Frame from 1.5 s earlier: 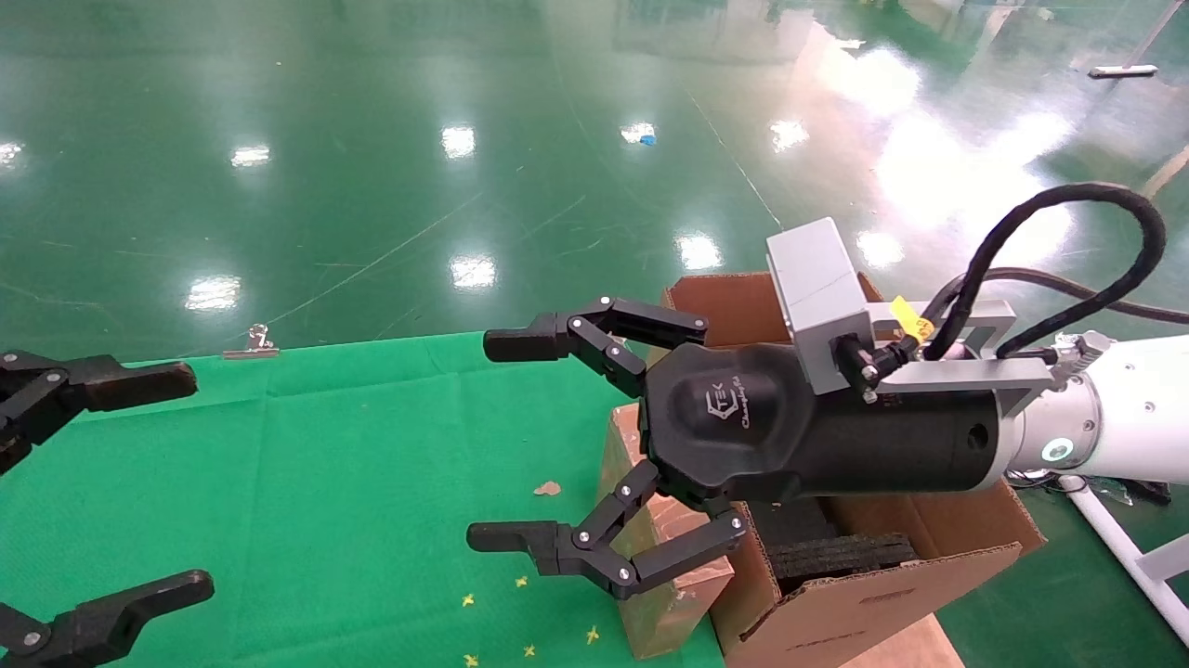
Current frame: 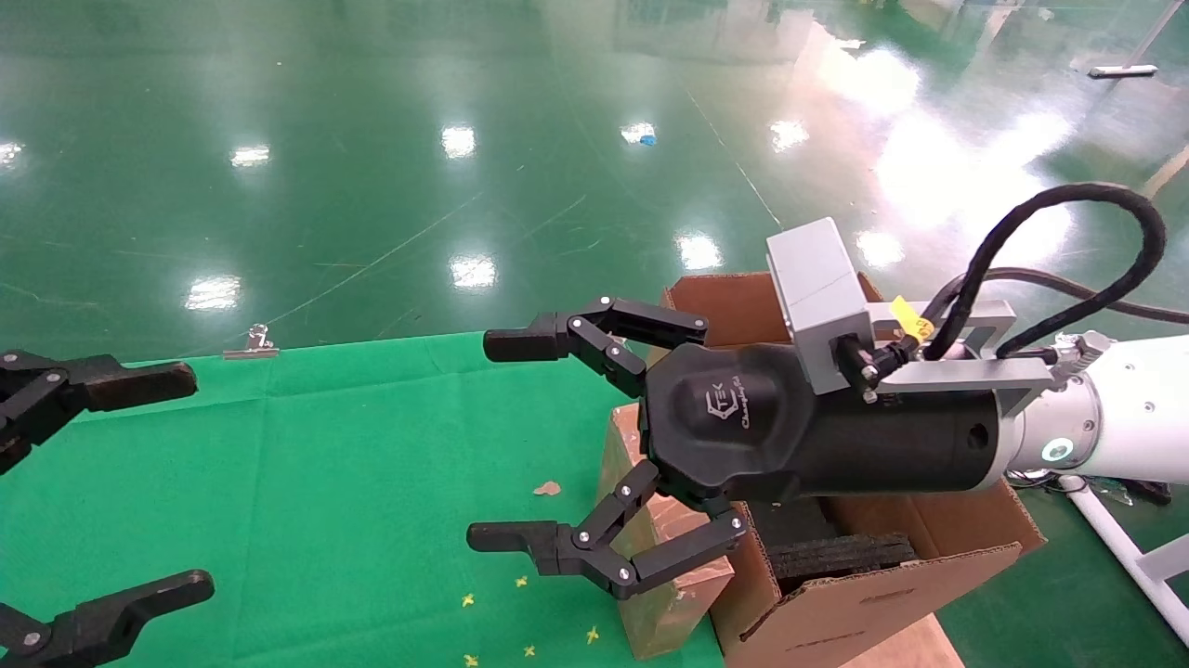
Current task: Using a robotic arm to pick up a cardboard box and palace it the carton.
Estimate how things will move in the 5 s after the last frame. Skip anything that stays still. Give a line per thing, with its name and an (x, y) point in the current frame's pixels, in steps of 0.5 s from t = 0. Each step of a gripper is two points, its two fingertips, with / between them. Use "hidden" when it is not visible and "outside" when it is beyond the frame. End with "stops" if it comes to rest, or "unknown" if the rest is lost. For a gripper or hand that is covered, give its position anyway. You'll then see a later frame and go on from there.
robot's right gripper: (496, 540)/(501, 390) (495, 540)/(501, 390) (495, 540)/(501, 390) (496, 540)/(501, 390) (505, 544)/(511, 399) (563, 625)/(550, 502) (619, 567)/(586, 473) (685, 535)/(651, 445) (702, 543)/(674, 453) (686, 550)/(697, 471) (649, 542)/(676, 478)

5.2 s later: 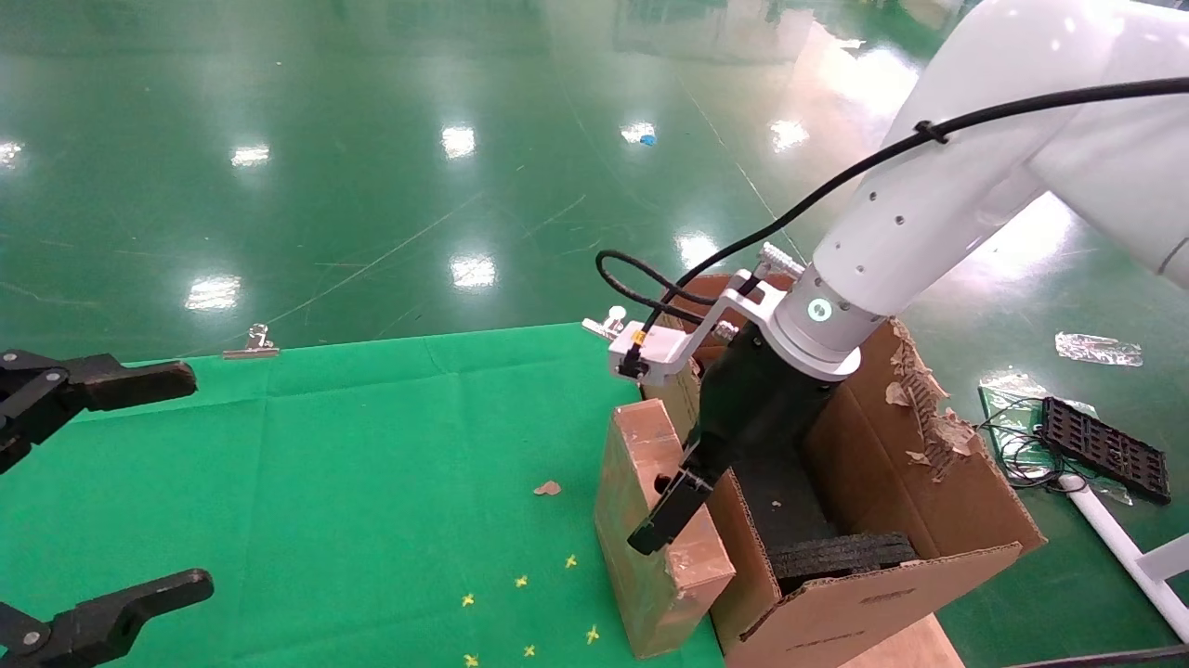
small brown cardboard box: (658, 529) (665, 529) (672, 529) (747, 387) (821, 246) (861, 241) (878, 328) (896, 415) (887, 448) (868, 461) (860, 463)
robot's left gripper: outside/(41, 469) outside/(42, 469) (64, 658)/(56, 477) (92, 607)/(85, 504) (102, 565)/(100, 535) (103, 555)/(102, 544) (102, 564)/(100, 535) (92, 606)/(86, 504) (64, 657)/(57, 477) outside/(42, 469) outside/(41, 469)
robot's right gripper: (646, 545)/(674, 482) (661, 557)/(686, 492) (675, 554)/(695, 499) (641, 463)/(653, 435) (753, 218)/(765, 204) (889, 307)/(903, 301) (925, 395)/(940, 391) (923, 415)/(937, 411) (899, 444)/(911, 439) (864, 466)/(875, 461) (862, 471)/(873, 466)

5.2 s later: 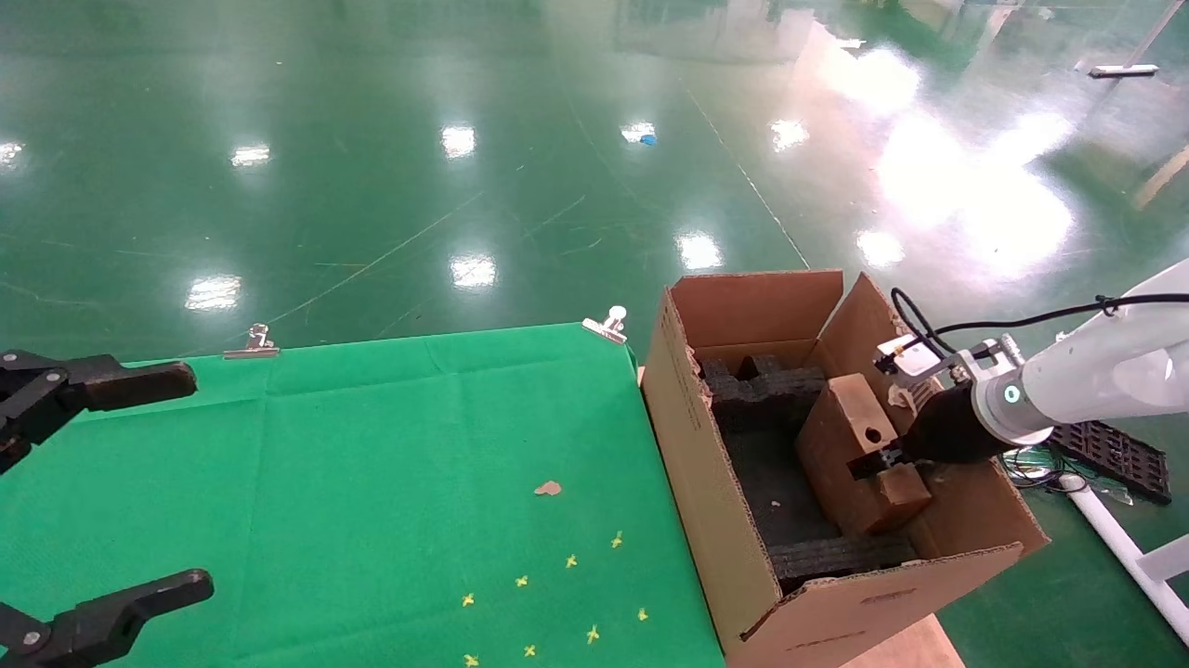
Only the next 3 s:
small brown cardboard box: (860, 460) (823, 501) stops
robot's right gripper: (863, 467)/(876, 460) (863, 456)/(891, 442) (844, 327)/(888, 301) (852, 191)/(907, 151) (725, 231)/(767, 189) (609, 291)/(642, 238) (533, 368)/(557, 287)

